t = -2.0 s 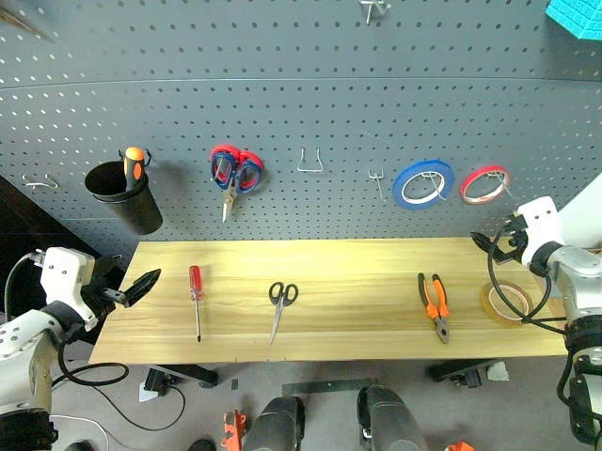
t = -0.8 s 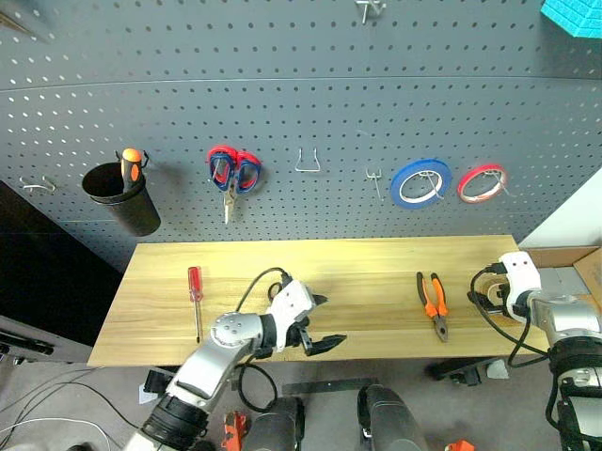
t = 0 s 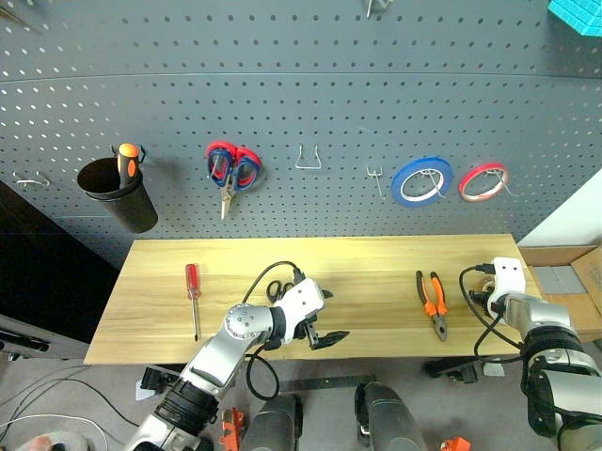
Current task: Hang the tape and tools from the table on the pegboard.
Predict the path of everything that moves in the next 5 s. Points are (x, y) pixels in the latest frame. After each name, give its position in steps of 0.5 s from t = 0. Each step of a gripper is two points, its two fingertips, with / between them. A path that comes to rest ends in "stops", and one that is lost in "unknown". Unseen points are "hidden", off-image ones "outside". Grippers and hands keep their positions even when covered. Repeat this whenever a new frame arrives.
yellow tape roll: (501, 298) (436, 254) (389, 206) (371, 197) (362, 191) (366, 188) (369, 187) (365, 187) (373, 192) hidden (384, 188)
orange and black pliers: (433, 303) (426, 300) (426, 300) (425, 299) (423, 298) (426, 298) (427, 297) (391, 283) (270, 101) (293, 90) (299, 109)
red-handled screwdriver: (193, 295) (186, 300) (185, 300) (184, 301) (182, 302) (185, 300) (185, 299) (187, 296) hidden (194, 291) (194, 291)
left gripper: (333, 295)/(350, 333) (317, 251)/(341, 283) (298, 241)/(326, 268) (295, 245)/(324, 272) (305, 259)/(330, 290) (307, 268)/(332, 301) (298, 264)/(323, 295) (272, 235)/(306, 258) (226, 195)/(274, 211) (244, 215)/(288, 232) (241, 219)/(286, 234)
right gripper: (474, 295)/(491, 290) (416, 272)/(428, 264) (368, 228)/(380, 221) (361, 237)/(380, 225) (378, 278)/(414, 256) (406, 295)/(430, 276) (418, 300)/(433, 292) (384, 296)/(399, 286) (261, 136)/(293, 106) (276, 104)/(309, 92) (284, 125)/(315, 107)

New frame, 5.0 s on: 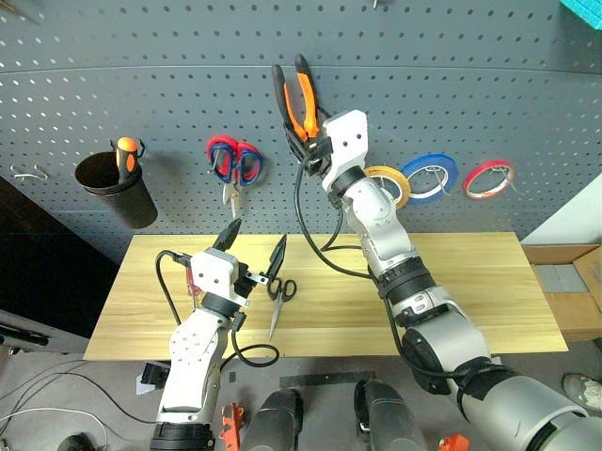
yellow tape roll: (384, 188) (383, 187) (376, 187) (363, 187) (371, 189) (373, 189) (379, 190) (384, 193) (388, 195) (388, 195) (377, 195)
orange and black pliers: (299, 109) (306, 137) (303, 137) (298, 137) (300, 139) (303, 139) (310, 138) (316, 140) (323, 143) (322, 144) (311, 145)
small black-handled scissors: (279, 302) (279, 301) (277, 301) (274, 303) (276, 303) (270, 298) (255, 274) (245, 233) (235, 193) (241, 190) (228, 184)
left gripper: (241, 219)/(286, 234) (240, 220)/(284, 235) (243, 275)/(281, 288) (254, 306)/(292, 315) (266, 308)/(289, 311) (265, 304)/(274, 305) (249, 279)/(255, 279) (239, 241)/(246, 242) (230, 204)/(237, 205) (239, 203)/(246, 206) (201, 233)/(243, 235)
right gripper: (284, 125)/(315, 107) (274, 136)/(324, 114) (294, 217)/(340, 181) (310, 329)/(324, 285) (319, 329)/(334, 288) (320, 317)/(336, 279) (299, 290)/(317, 250) (289, 258)/(311, 218) (278, 226)/(305, 185) (275, 215)/(302, 173) (271, 226)/(297, 182)

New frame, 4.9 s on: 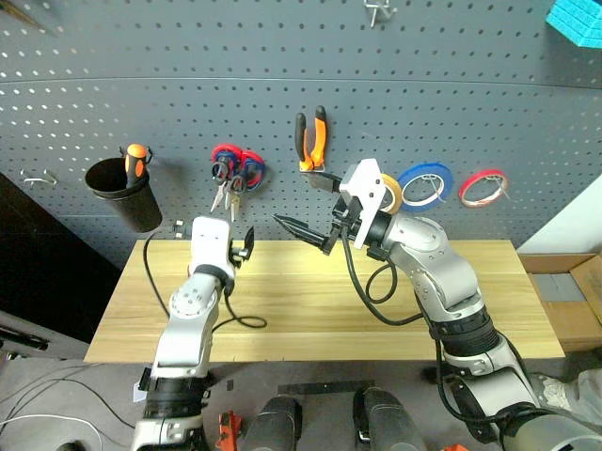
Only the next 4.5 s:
yellow tape roll: (376, 195) (378, 195) (373, 193) (363, 193) (375, 195) (376, 194) (374, 193) (367, 193) (362, 194) (360, 195)
orange and black pliers: (311, 145) (311, 145) (304, 144) (295, 145) (311, 144) (315, 145) (311, 144) (306, 144) (301, 146) (298, 148)
red-handled screwdriver: hidden (196, 296) (191, 298) (184, 301) (157, 186) (36, 52) (87, 126) (108, 161) (109, 169) (109, 172)
left gripper: (209, 224)/(252, 226) (169, 271)/(209, 270) (175, 282)/(208, 281) (181, 290)/(188, 290) (151, 184)/(167, 183) (9, 21)/(33, 16) (54, 88)/(88, 86) (87, 153)/(138, 154) (131, 228)/(181, 234) (167, 278)/(205, 287)
right gripper: (273, 215)/(300, 172) (266, 269)/(285, 221) (266, 277)/(285, 227) (270, 276)/(290, 227) (256, 258)/(272, 203) (231, 205)/(252, 147) (232, 185)/(262, 132) (259, 207)/(284, 154) (336, 249)/(360, 215) (394, 271)/(425, 257)

